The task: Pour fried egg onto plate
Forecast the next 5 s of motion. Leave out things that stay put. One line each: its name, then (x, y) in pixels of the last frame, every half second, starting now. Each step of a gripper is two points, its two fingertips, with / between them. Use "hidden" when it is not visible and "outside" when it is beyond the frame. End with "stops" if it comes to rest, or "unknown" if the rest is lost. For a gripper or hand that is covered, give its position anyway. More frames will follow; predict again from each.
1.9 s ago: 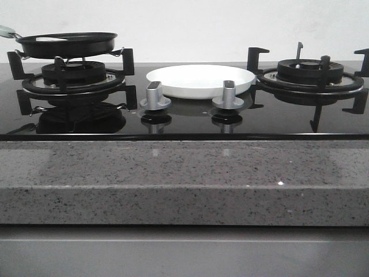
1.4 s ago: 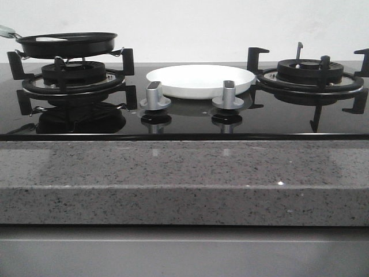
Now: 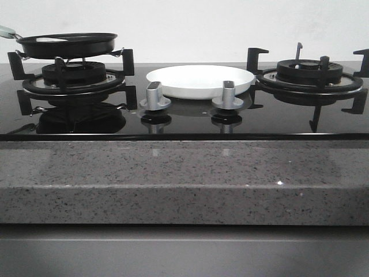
white plate: (201, 81) (201, 81) (201, 81) (201, 81) (201, 81) (201, 81) (201, 78) (200, 56) (197, 31) (194, 57) (193, 73)
robot's right gripper: outside outside outside (294, 12)/(334, 15) (248, 40)/(273, 40) (242, 68)/(258, 68) (241, 77)/(255, 77) (242, 61)/(243, 61) (245, 22)/(246, 22) (252, 44)/(254, 44) (255, 52)/(257, 53)

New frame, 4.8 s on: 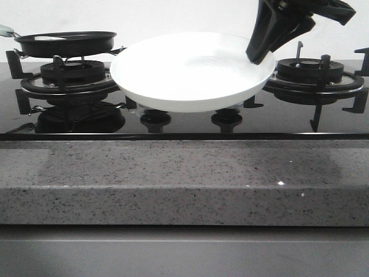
black frying pan: (65, 44) (65, 44) (65, 44) (65, 44) (65, 42) (66, 39) (67, 38) hidden (166, 5) (158, 12) (148, 13)
fried egg: (53, 40) (53, 40) (53, 40) (53, 40) hidden hidden hidden hidden hidden (160, 9) (152, 10)

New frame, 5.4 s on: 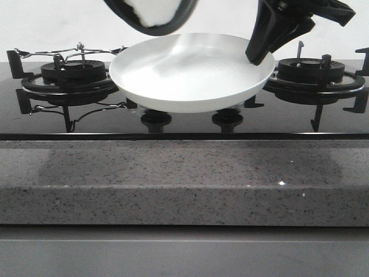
black frying pan: (151, 13) (165, 1) hidden hidden (57, 19) (57, 38) (62, 41) (65, 44) stops
fried egg: (153, 9) (202, 81) stops

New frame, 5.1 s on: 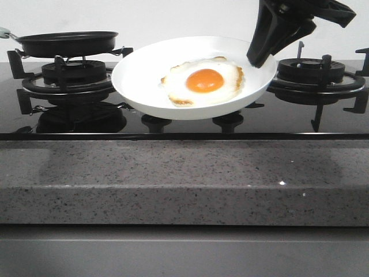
white plate: (194, 78) (188, 66) (194, 56) (191, 77) (190, 85) stops
fried egg: (202, 81) (197, 69) (198, 60) (195, 78) (193, 86) stops
robot's right gripper: (255, 54)/(257, 55) (251, 48)/(253, 48) (243, 46)/(244, 46) (236, 69)/(243, 71) (255, 35)/(257, 35) outside outside outside outside stops

